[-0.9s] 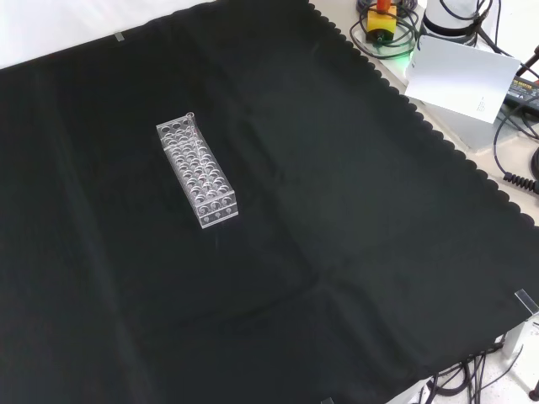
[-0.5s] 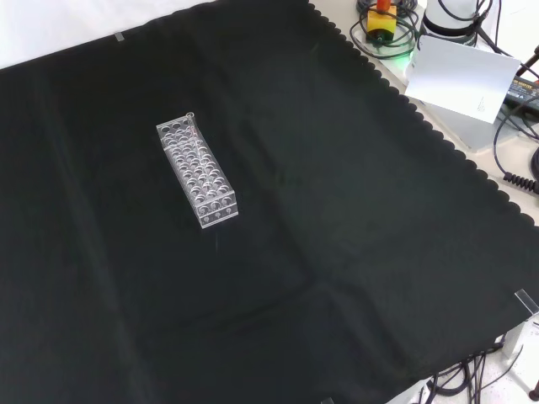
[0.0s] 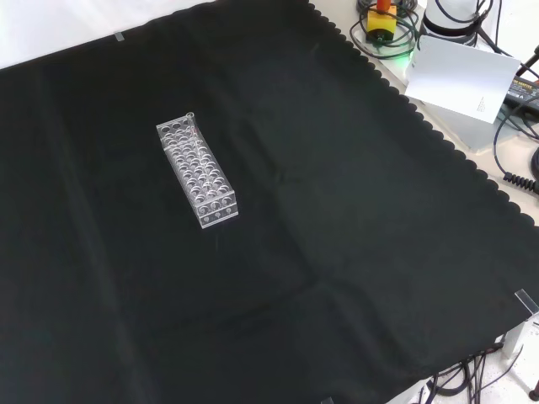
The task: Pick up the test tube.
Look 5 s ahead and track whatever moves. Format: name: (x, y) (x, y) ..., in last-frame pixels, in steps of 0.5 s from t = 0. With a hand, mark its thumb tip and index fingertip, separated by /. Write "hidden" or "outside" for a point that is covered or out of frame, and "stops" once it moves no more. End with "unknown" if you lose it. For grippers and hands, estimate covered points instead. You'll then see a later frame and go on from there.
white five-fingered robot hand: outside outside (246, 35)/(181, 28) (232, 65)/(173, 61) (217, 93)/(161, 93) (205, 109)/(154, 111) (199, 119)/(154, 122) (205, 124)/(170, 127) (204, 124)/(176, 126) (204, 124)/(182, 125) (202, 123)/(184, 126)

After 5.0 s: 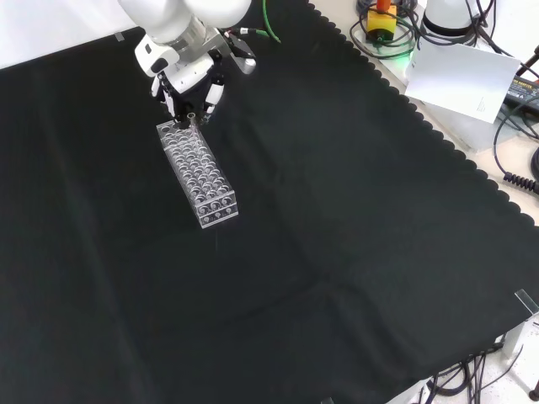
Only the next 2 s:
clear glass test tube: (195, 138) (194, 136) (191, 130) (188, 119) (184, 104)
white five-fingered robot hand: (202, 123)/(184, 126) (200, 120)/(181, 125) (197, 113)/(179, 120) (192, 102)/(173, 109) (188, 88)/(168, 93)

